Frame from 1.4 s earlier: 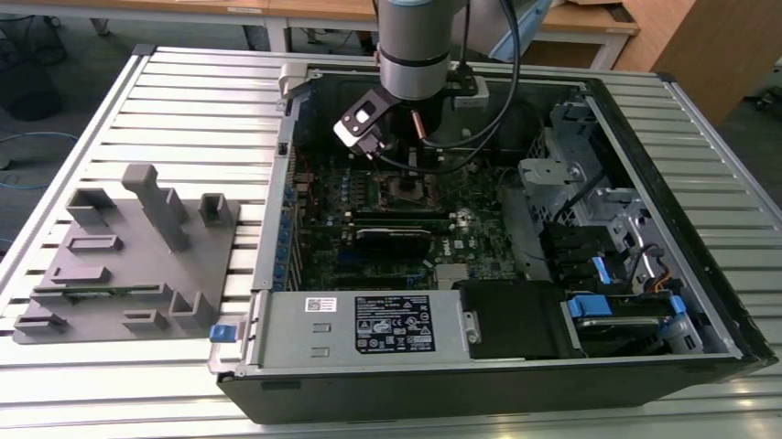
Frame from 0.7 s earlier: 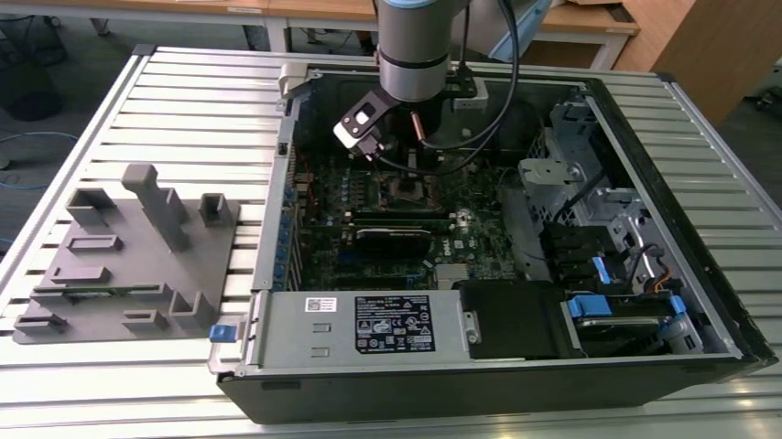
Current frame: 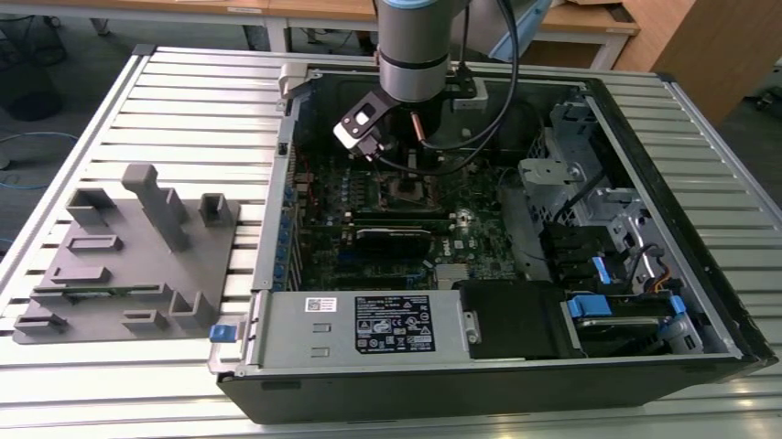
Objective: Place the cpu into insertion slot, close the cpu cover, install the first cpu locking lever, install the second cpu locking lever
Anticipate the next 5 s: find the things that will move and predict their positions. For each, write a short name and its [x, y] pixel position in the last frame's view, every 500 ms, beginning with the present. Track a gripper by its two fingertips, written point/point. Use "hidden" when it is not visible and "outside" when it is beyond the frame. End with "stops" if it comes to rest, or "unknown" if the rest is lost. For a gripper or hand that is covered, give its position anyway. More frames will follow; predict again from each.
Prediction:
gripper: [408, 200]/[408, 200] [408, 200]/[408, 200] [409, 199]/[409, 199] [409, 197]/[409, 197] [410, 194]/[410, 193] [410, 190]/[410, 190] [410, 188]/[410, 188] stops

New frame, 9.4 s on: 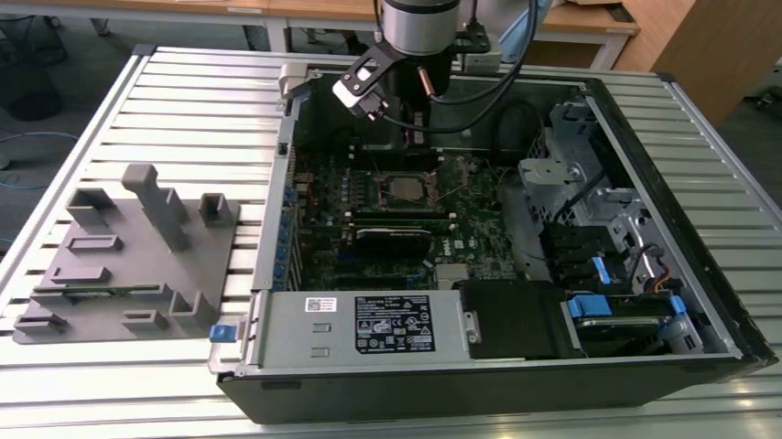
gripper: [413, 174]/[413, 174] [413, 173]/[413, 173] [413, 172]/[413, 172] [413, 172]/[413, 172] [419, 172]/[419, 172] [430, 172]/[430, 172] [441, 172]/[441, 172] [450, 172]/[450, 172] [456, 172]/[456, 172] [465, 172]/[465, 171] [474, 172]/[473, 171]

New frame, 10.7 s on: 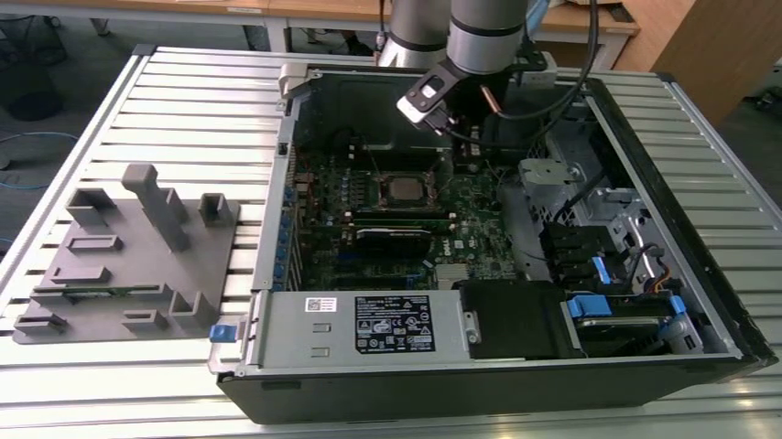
metal CPU cover frame: [441, 173] [434, 172] [421, 179] [407, 188] stops
gripper: [459, 181]/[459, 181] [447, 180]/[447, 180] [438, 180]/[438, 180] [430, 179]/[430, 179] [426, 179]/[426, 179] [426, 179]/[426, 179] [419, 180]/[419, 180] stops

